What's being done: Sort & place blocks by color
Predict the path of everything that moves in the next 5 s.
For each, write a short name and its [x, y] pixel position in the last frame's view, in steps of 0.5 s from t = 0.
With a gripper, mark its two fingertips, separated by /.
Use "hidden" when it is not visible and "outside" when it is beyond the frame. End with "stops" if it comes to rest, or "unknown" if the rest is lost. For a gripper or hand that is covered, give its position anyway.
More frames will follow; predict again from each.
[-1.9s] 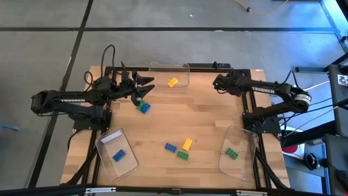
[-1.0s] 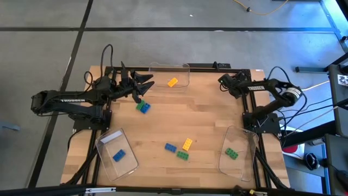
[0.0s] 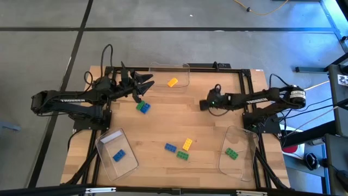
yellow block: hidden [206, 110] [205, 110] [206, 111] [207, 111] [209, 111] [203, 106] [194, 96] [185, 86] [175, 76] [169, 72]
robot's left gripper: [153, 75]/[154, 81] [153, 75]/[154, 81] [153, 75]/[154, 81] [153, 75]/[154, 81] [152, 74]/[154, 80] [152, 74]/[154, 80] [153, 76]/[155, 82] [155, 83]/[155, 90] [156, 83]/[155, 90] [154, 80]/[154, 87] [152, 77]/[151, 84]
robot's right gripper: [206, 102]/[206, 102] [203, 108]/[204, 108] [207, 115]/[208, 106] [209, 115]/[204, 106] [208, 114]/[205, 107] [213, 113]/[212, 109] [209, 113]/[210, 109] [186, 94]/[187, 91] [186, 94]/[187, 91] [178, 87]/[179, 83] [170, 74]/[173, 71]

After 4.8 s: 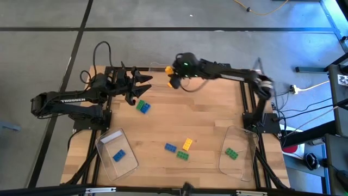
yellow block: [170, 71] [168, 73] [166, 76] [165, 79] stops
robot's left gripper: [152, 77]/[151, 85] [152, 77]/[151, 84] [152, 77]/[151, 84] [152, 77]/[151, 84] [153, 78]/[152, 85] [153, 78]/[153, 85] [153, 78]/[153, 85] [142, 93]/[147, 97] [139, 100]/[144, 103] stops
robot's right gripper: [169, 75]/[171, 71] [172, 78]/[175, 75] [169, 79]/[176, 74] [168, 79]/[174, 73] [184, 90]/[187, 82] [192, 97]/[191, 86] stops

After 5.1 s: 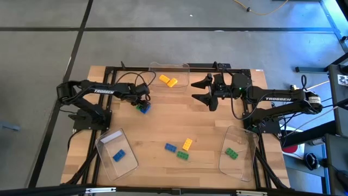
green block: [140, 105] [139, 104] [147, 91] [160, 84] [169, 90] [169, 93] [169, 93] [181, 92] [187, 96] [192, 105] [220, 134]
robot's left gripper: [136, 102]/[144, 106] [138, 103]/[142, 106] [146, 92]/[149, 94] [162, 82]/[163, 85] [171, 89]/[171, 92] [171, 92]/[171, 95] [171, 93]/[171, 98] [166, 88]/[164, 93] [147, 73]/[148, 81] stops
robot's right gripper: [192, 95]/[191, 85] [192, 95]/[191, 85] [191, 91]/[191, 82] [180, 99]/[181, 92] [168, 103]/[169, 95] [165, 101]/[166, 93] [166, 100]/[166, 96] [179, 99]/[179, 94] [186, 102]/[186, 98] [191, 112]/[191, 108] [228, 148]/[229, 144]

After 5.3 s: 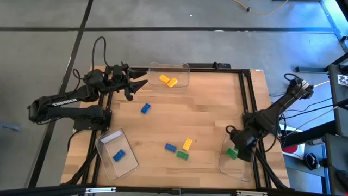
green block: [237, 151] [233, 156] [230, 160] [229, 161] hidden [229, 163] stops
robot's left gripper: [146, 73]/[147, 80] [146, 72]/[147, 80] [145, 70]/[147, 77] [145, 70]/[147, 77] [145, 70]/[147, 77] [145, 70]/[147, 77] [146, 71]/[147, 78] [148, 78]/[148, 84] [148, 78]/[148, 85] [150, 87]/[153, 91] [141, 107]/[147, 110]
robot's right gripper: [243, 154]/[245, 150] [235, 159]/[237, 156] [232, 167]/[234, 163] [231, 166]/[234, 162] [234, 171]/[238, 162] [230, 157]/[234, 150] [195, 119]/[196, 114] [183, 99]/[183, 89] stops

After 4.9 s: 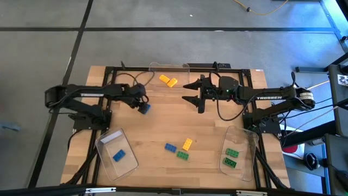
blue block: [145, 108] [145, 108] [147, 108] [147, 101] [147, 79] [152, 90] [153, 91] [153, 90] [151, 98] [147, 112] [134, 135]
robot's left gripper: [140, 105]/[145, 109] [142, 109]/[147, 112] [141, 109]/[146, 112] [143, 104]/[146, 106] [147, 81]/[149, 84] [154, 91]/[153, 96] [155, 92]/[155, 96] [155, 91]/[155, 96] [155, 91]/[155, 96] [155, 98]/[154, 103] [131, 137]/[131, 141]
robot's right gripper: [182, 97]/[183, 87] [182, 97]/[183, 87] [182, 97]/[183, 87] [182, 97]/[183, 88] [182, 97]/[183, 88] [182, 97]/[183, 88] [182, 97]/[183, 88] [182, 96]/[183, 89] [183, 94]/[183, 94] stops

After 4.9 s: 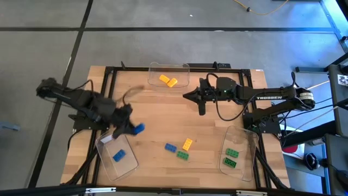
blue block: [139, 129] [119, 152] [117, 150] [117, 147] stops
robot's left gripper: [137, 129]/[137, 133] [114, 151]/[115, 155] [114, 152]/[116, 156] [112, 146]/[115, 150] [110, 145]/[116, 153] [127, 128]/[129, 137] [145, 91]/[147, 100] [160, 93]/[160, 102] stops
robot's right gripper: [183, 96]/[183, 96] [184, 96]/[184, 96] [184, 94]/[184, 94] [184, 94]/[184, 94] [184, 94]/[184, 94] [184, 95]/[184, 95] [184, 97]/[184, 97] [184, 99]/[184, 99] [184, 99]/[184, 99] [184, 99]/[184, 99] [183, 111]/[182, 102]

